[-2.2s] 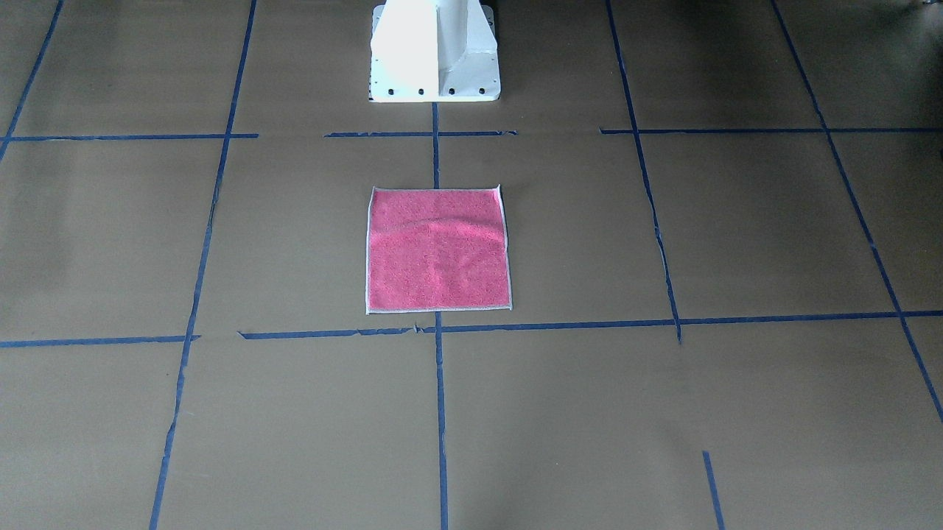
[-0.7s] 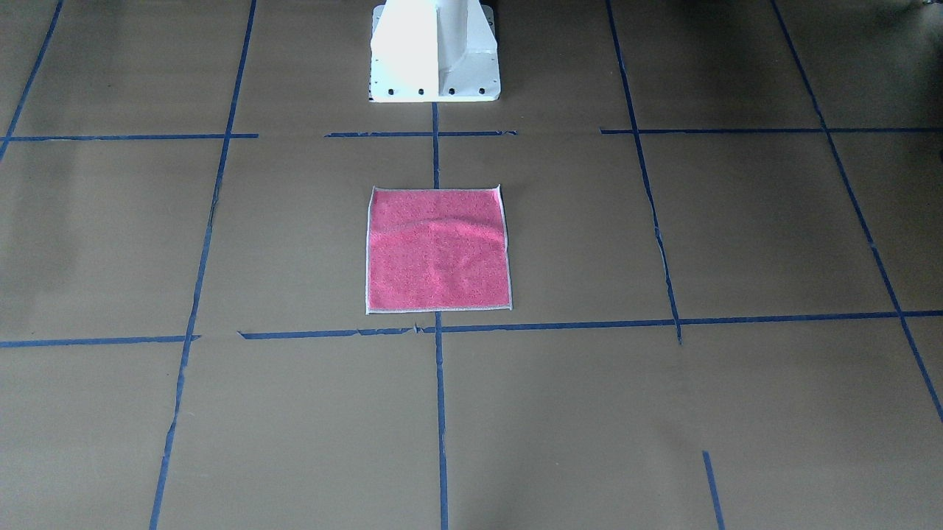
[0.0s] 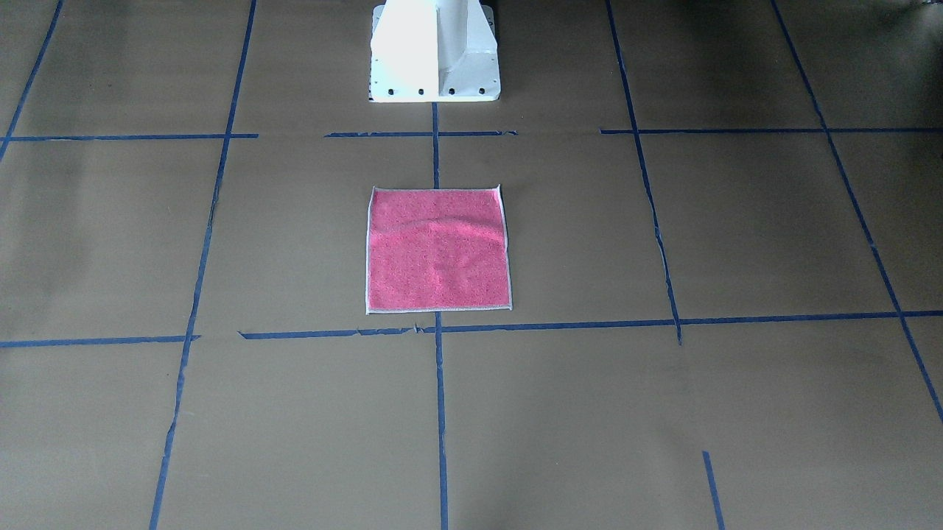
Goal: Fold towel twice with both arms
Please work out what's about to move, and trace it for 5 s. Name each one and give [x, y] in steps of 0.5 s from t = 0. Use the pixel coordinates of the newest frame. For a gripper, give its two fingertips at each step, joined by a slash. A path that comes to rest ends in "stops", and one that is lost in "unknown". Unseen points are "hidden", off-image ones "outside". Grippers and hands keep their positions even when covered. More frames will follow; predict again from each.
robot's left gripper: outside outside outside outside/[939, 163] outside/[938, 163] outside/[938, 163] outside/[937, 163] outside/[934, 164] [883, 195]/[841, 192] [726, 214]/[689, 224] [596, 191]/[560, 206]
robot's right gripper: outside [55, 200]/outside [198, 193]/[147, 200] [343, 181]/[296, 181] [386, 185]/[341, 182] [399, 195]/[357, 186] [393, 196]/[369, 190] [383, 193]/[382, 193] [383, 190]/[382, 190] stops

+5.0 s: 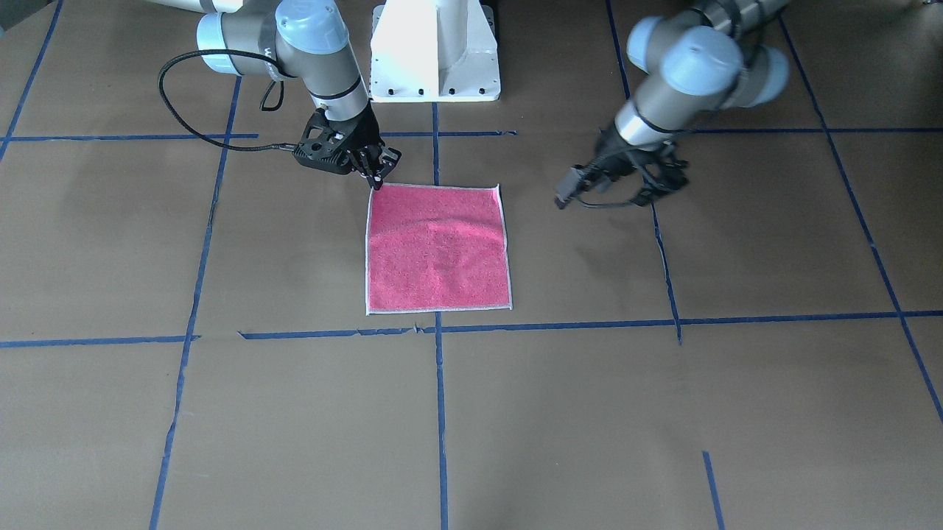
pink and grey towel: [438, 247] [437, 247] [436, 247] [436, 247] [436, 246] [434, 241] [431, 236] [427, 233] [421, 231] [421, 242] [420, 253]
robot's left gripper: [596, 191]/[560, 206] [530, 168]/[490, 184] [521, 169]/[485, 184] [511, 178]/[479, 192] [508, 182]/[478, 194] [493, 189]/[489, 191] [482, 183]/[482, 184] [474, 169]/[473, 169] [482, 191]/[481, 191] [487, 227]/[486, 227] [484, 245]/[483, 245]
robot's right gripper: [379, 186]/[379, 186] [378, 185]/[378, 185] [377, 185]/[376, 185] [375, 185]/[375, 185] [375, 185]/[375, 185] [376, 184]/[376, 184] [376, 181]/[376, 181] [370, 153]/[370, 153] [362, 177]/[362, 177] [361, 225]/[360, 225] [356, 246]/[356, 246]

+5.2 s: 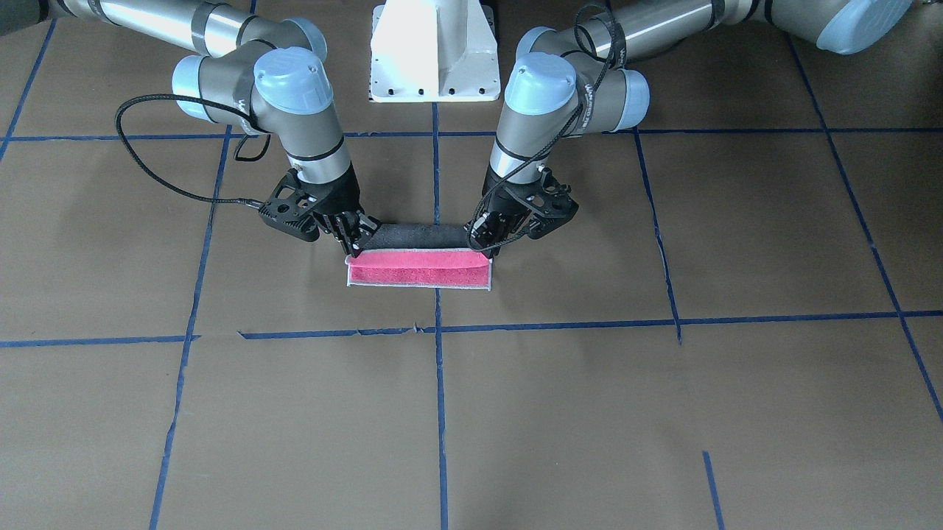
pink and grey towel: [420, 256] [420, 256] [420, 256] [420, 256] [420, 256] [423, 255] [432, 251] [441, 247] [436, 247] [424, 248] [413, 249]
robot's left gripper: [488, 252]/[486, 254] [512, 265]/[484, 281] [499, 246]/[470, 262] [500, 231]/[474, 249] [499, 227]/[474, 244] [495, 227]/[474, 242] [484, 235]/[483, 236] [499, 226]/[498, 227] [485, 208]/[484, 208] [427, 198]/[427, 198] [395, 219]/[395, 219]
robot's right gripper: [357, 252]/[355, 251] [366, 262]/[351, 256] [362, 247]/[325, 231] [335, 243]/[292, 224] [334, 241]/[291, 222] [335, 241]/[291, 222] [335, 242]/[292, 223] [335, 241]/[292, 222] [325, 240]/[282, 221] [296, 241]/[254, 220] [292, 241]/[250, 220]

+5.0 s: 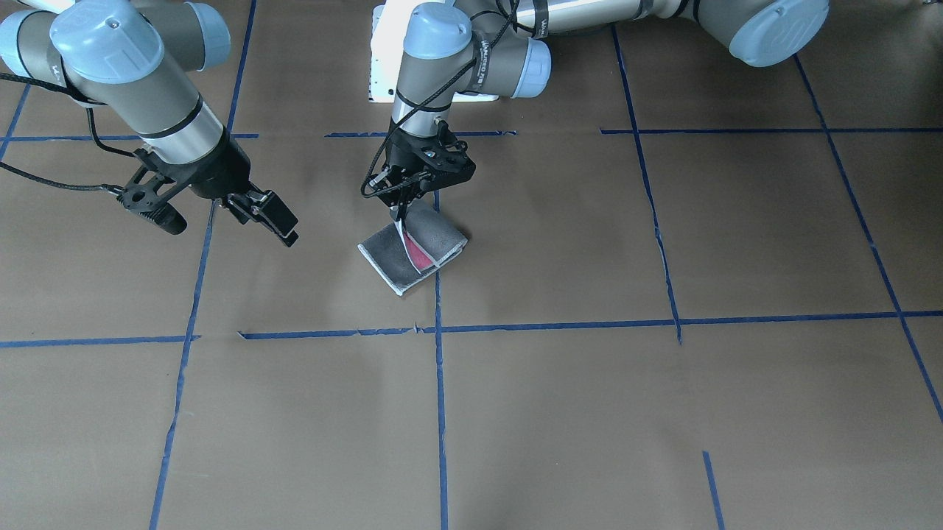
robot's left gripper: [395, 219]/[395, 219] [381, 228]/[380, 229] [374, 237]/[360, 241] [380, 226]/[334, 236] [435, 219]/[386, 224] [578, 220]/[529, 220] [747, 217]/[697, 209] [911, 206]/[855, 192] outside/[916, 154] outside/[938, 148] outside
robot's right gripper: [292, 241]/[250, 220] [292, 240]/[250, 219] [285, 237]/[243, 216] [271, 234]/[230, 213] [208, 230]/[162, 213] [109, 221]/[56, 215] [16, 216]/outside outside outside outside outside

